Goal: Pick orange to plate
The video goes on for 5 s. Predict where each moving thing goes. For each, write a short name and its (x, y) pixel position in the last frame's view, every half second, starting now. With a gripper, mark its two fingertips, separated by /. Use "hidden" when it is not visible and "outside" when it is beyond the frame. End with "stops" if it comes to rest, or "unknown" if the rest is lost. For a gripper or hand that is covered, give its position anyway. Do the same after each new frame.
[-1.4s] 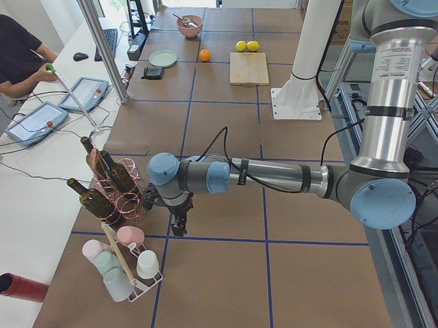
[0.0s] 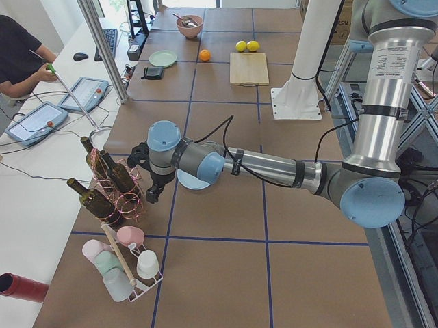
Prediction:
light blue plate: (196, 176) (196, 176) (196, 176) (196, 176) (196, 176) (196, 176) (191, 166) (185, 154) (180, 142) (185, 130) (192, 118)
left gripper: (149, 203)/(154, 201) (160, 199)/(164, 197) (170, 195)/(174, 192) (179, 193)/(182, 190) (184, 196)/(187, 192) (190, 198)/(192, 194) (186, 187)/(188, 183) (181, 173)/(183, 169) (176, 160)/(178, 156) (182, 145)/(184, 141) (190, 130)/(191, 126)
right gripper: outside outside outside outside outside outside outside outside (207, 21)/(207, 18) (206, 31)/(206, 28) (205, 43)/(205, 40)

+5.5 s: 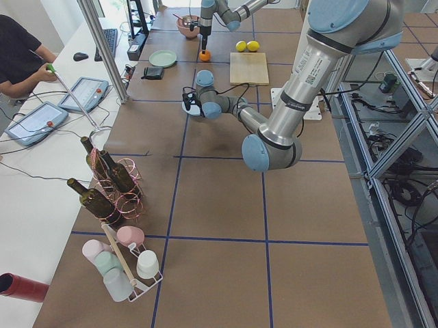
orange: (205, 55) (205, 55) (205, 55) (205, 55) (205, 55) (204, 55) (202, 55) (196, 57) (199, 76) (201, 95) (201, 97)
left gripper: (198, 116)/(198, 113) (201, 115)/(201, 111) (203, 113)/(204, 110) (204, 113)/(205, 110) (204, 114)/(204, 110) (201, 114)/(201, 110) (195, 116)/(196, 112) (181, 125)/(183, 122) (170, 130)/(172, 128) (160, 136)/(162, 133) (153, 143)/(155, 140)
right gripper: (204, 54)/(204, 51) (202, 56)/(203, 52) (201, 57)/(202, 54) (201, 58)/(202, 54) (203, 58)/(203, 54) (203, 58)/(204, 54) (202, 58)/(202, 54) (196, 61)/(196, 56) (197, 79)/(198, 74) (199, 97)/(200, 93) (196, 86)/(197, 82)

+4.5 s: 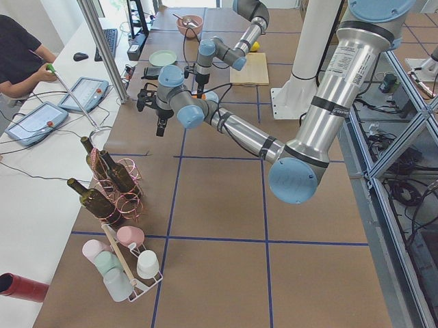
left gripper: (159, 136)/(161, 133) (152, 144)/(155, 141) (146, 152)/(149, 149) (140, 160)/(143, 157) (136, 191)/(140, 188) (140, 215)/(145, 212) (155, 230)/(160, 226) (171, 245)/(175, 241) (179, 254)/(183, 249) stops
right gripper: (199, 98)/(201, 94) (196, 84)/(197, 80) (193, 70)/(193, 66) (190, 56)/(190, 52) (193, 27)/(193, 24) (194, 11)/(195, 8) outside outside outside outside outside

